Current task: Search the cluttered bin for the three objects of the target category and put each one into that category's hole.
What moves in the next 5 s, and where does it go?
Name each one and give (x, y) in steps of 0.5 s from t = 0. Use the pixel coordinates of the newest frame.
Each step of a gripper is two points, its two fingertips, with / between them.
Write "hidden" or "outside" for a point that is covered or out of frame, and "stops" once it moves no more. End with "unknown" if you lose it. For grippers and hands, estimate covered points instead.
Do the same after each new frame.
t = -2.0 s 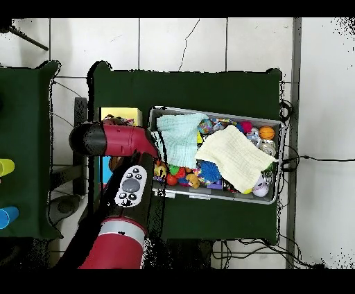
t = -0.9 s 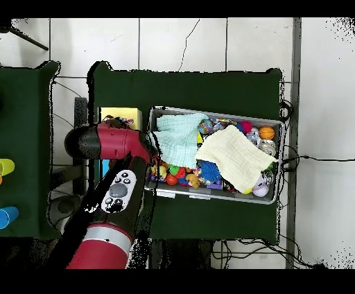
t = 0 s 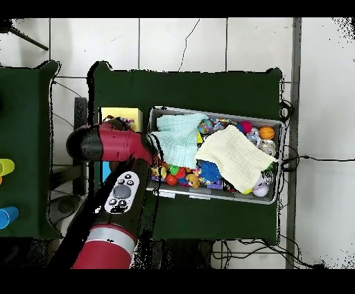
gripper: (127, 121)/(127, 122) (128, 123)/(128, 123) (127, 124)/(127, 124) (128, 123)/(128, 123) (125, 121)/(125, 121) (118, 110)/(125, 114) (111, 100)/(122, 106) (112, 103)/(123, 109) (123, 112)/(134, 118) (124, 113)/(135, 119) (144, 113)/(155, 118)

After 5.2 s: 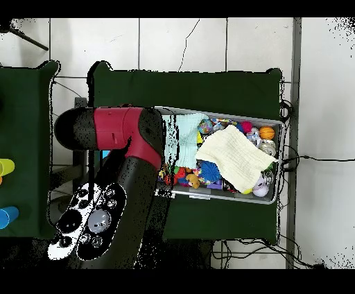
gripper: (150, 112)/(161, 118) (159, 108)/(170, 114) (173, 102)/(184, 108) (195, 98)/(205, 105) (209, 108)/(218, 116) (202, 110)/(212, 116) (195, 104)/(205, 109) (191, 101)/(202, 106) (195, 97)/(205, 101) (197, 97)/(207, 102) (200, 101)/(210, 105)

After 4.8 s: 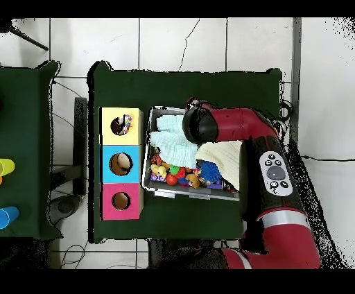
gripper: (199, 100)/(209, 104) (200, 102)/(210, 107) (197, 109)/(207, 112) (189, 116)/(199, 118) (194, 119)/(205, 121) (210, 116)/(221, 118) (220, 117)/(231, 119) (216, 122)/(227, 123) (214, 119)/(225, 120) stops

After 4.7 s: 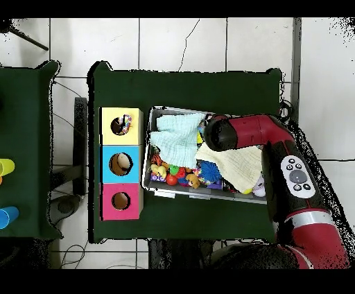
gripper: (214, 116)/(224, 117) (215, 116)/(226, 117) (218, 117)/(228, 119) (225, 121)/(225, 121) (226, 121)/(226, 121) (225, 113)/(225, 113) (228, 94)/(228, 94) (222, 84)/(222, 84) (198, 87)/(198, 87) (158, 87)/(158, 87) (133, 91)/(133, 91)

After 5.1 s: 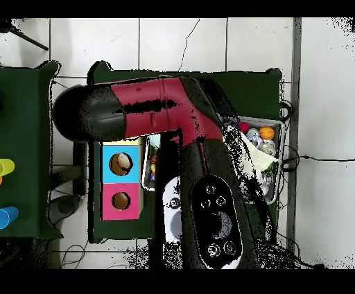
gripper: (132, 92)/(132, 92) (132, 92)/(132, 92) (137, 97)/(137, 97) (135, 106)/(135, 106) (131, 110)/(131, 110) (130, 109)/(130, 109) (131, 110)/(131, 110) (130, 111)/(130, 111) (129, 121)/(129, 121) (124, 127)/(124, 127) (130, 128)/(130, 128)

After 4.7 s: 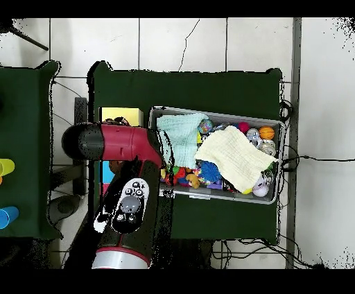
gripper: (129, 129)/(129, 129) (129, 126)/(129, 126) (127, 122)/(127, 122) (126, 127)/(126, 127) (130, 123)/(130, 123) (135, 118)/(135, 118) stops

